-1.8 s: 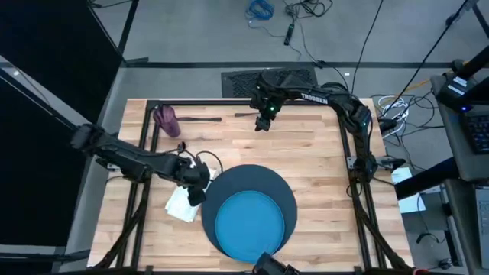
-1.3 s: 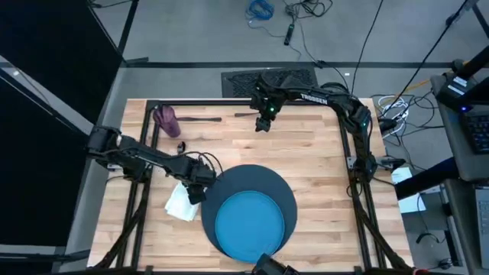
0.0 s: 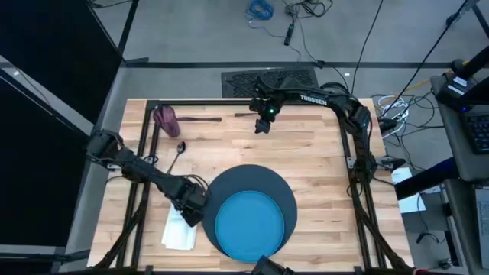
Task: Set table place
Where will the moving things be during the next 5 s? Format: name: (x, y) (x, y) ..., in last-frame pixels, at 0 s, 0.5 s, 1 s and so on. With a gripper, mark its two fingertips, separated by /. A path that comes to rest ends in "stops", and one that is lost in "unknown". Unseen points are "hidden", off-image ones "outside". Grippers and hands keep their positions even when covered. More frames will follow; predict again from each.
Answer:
left gripper: (196, 213)/(199, 210) (196, 203)/(202, 196) (197, 190)/(206, 179) (205, 163)/(211, 153) (220, 129)/(220, 117) (228, 115)/(227, 104) (236, 109)/(234, 99) (249, 113)/(248, 103) (253, 115)/(251, 106) stops
right gripper: (258, 117)/(258, 108) (262, 115)/(262, 105) (265, 115)/(266, 105) (264, 124)/(264, 112) (270, 119)/(272, 109) (283, 116)/(285, 108) (294, 116)/(297, 109) (292, 117)/(293, 110) stops

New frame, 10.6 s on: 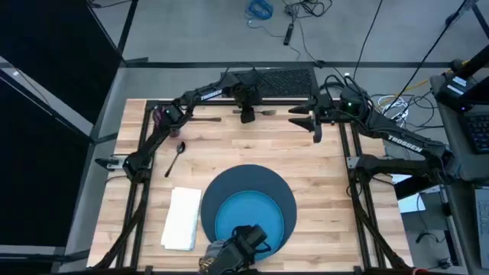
metal fork: (254, 112) (254, 112) (254, 112) (254, 112) (254, 112) (254, 112) (254, 112) (254, 112) (254, 113) (248, 124) (243, 140)
left gripper: (248, 115)/(248, 108) (247, 115)/(246, 108) (247, 115)/(246, 108) (247, 115)/(246, 108) (246, 113)/(245, 106) (243, 106)/(242, 99) (237, 107)/(236, 99) (230, 114)/(229, 105) (228, 119)/(226, 108) stops
right gripper: (288, 120)/(288, 111) (288, 120)/(288, 111) (288, 120)/(288, 112) (288, 122)/(288, 113) (285, 121)/(287, 114) (279, 121)/(283, 116) (273, 118)/(275, 113) (265, 115)/(267, 108) (262, 116)/(264, 111) (257, 126)/(258, 122) (255, 133)/(256, 129)

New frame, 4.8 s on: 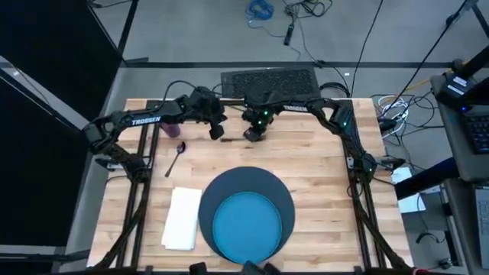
left gripper: (227, 118)/(224, 110) (227, 121)/(224, 112) (233, 125)/(231, 117) (249, 130)/(248, 126) (257, 138)/(257, 135) (259, 142)/(258, 136) (254, 146)/(252, 135) (251, 148)/(250, 139) (249, 148)/(248, 139) (247, 148)/(247, 139) (245, 147)/(245, 140)
right gripper: (253, 140)/(254, 136) (258, 123)/(258, 118) (267, 118)/(268, 114) (284, 133)/(284, 130) (288, 133)/(289, 129) (285, 130)/(288, 122) (284, 132)/(288, 123) stops

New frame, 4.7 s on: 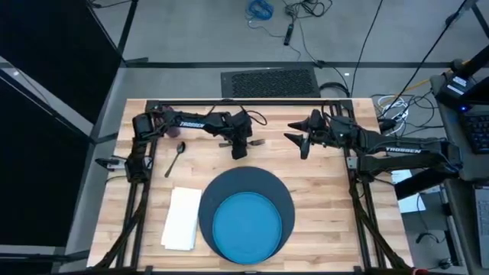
metal fork: (242, 144) (242, 144) (240, 143) (234, 141) (212, 163) (199, 184) (186, 205) (188, 212) (181, 215) (184, 217) (179, 216)
left gripper: (246, 148)/(246, 139) (244, 146)/(244, 140) (241, 144)/(240, 140) (236, 142)/(235, 138) (215, 163)/(212, 160) (199, 184)/(200, 183) (184, 205)/(187, 205) (186, 211)/(189, 211) (180, 213)/(183, 213) (182, 216)/(185, 216) (178, 215)/(181, 215)
right gripper: (283, 134)/(287, 125) (283, 134)/(287, 125) (284, 134)/(288, 125) (285, 134)/(288, 125) (296, 132)/(300, 122) (300, 135)/(302, 125) (303, 137)/(304, 128) (302, 147)/(302, 137) (301, 152)/(300, 142) stops

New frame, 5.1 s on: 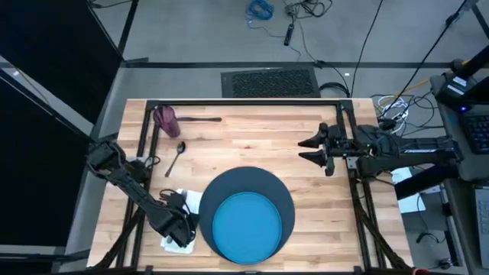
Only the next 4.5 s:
left gripper: (176, 215)/(180, 215) (176, 215)/(180, 215) (180, 218)/(183, 218) (183, 218)/(189, 218) (182, 218)/(193, 216) (186, 217)/(198, 212) (187, 214)/(199, 208) (186, 211)/(198, 205) (185, 209)/(198, 203) (185, 207)/(197, 201)

